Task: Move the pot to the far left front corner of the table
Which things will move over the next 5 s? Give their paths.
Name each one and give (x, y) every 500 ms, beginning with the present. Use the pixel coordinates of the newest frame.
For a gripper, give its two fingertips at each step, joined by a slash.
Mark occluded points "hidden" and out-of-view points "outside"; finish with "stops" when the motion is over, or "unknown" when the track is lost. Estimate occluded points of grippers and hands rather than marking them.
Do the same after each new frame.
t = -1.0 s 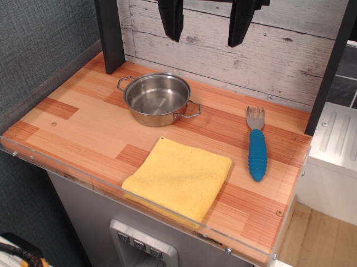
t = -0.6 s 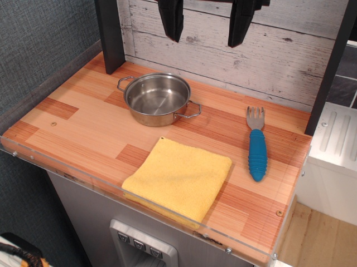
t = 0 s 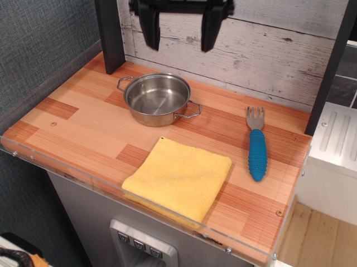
steel pot with two handles: (158, 99) (158, 99) (158, 99) (158, 99) (158, 99) (158, 99) (148, 102) (132, 102) (103, 97) (70, 107) (49, 111)
black robot gripper: (156, 51)/(205, 52) (153, 69)/(194, 67) (168, 75)/(205, 75) (172, 87)/(207, 87) (172, 95)/(205, 94) (172, 103)/(200, 102) (175, 112)/(184, 114) (157, 114)/(164, 117) (127, 113)/(136, 116) (97, 122)/(105, 126) (78, 126)/(87, 130)

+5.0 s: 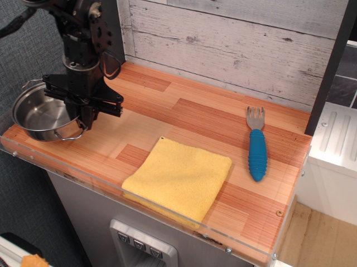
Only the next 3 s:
steel pot with two handles: (49, 111) (43, 119) (42, 124) stops
black robot gripper: (78, 126)/(87, 130) (71, 132)/(81, 136) (69, 135)/(80, 139) (54, 132)/(83, 137) (45, 113)/(85, 118) (42, 91)/(85, 96) (39, 68)/(84, 73)

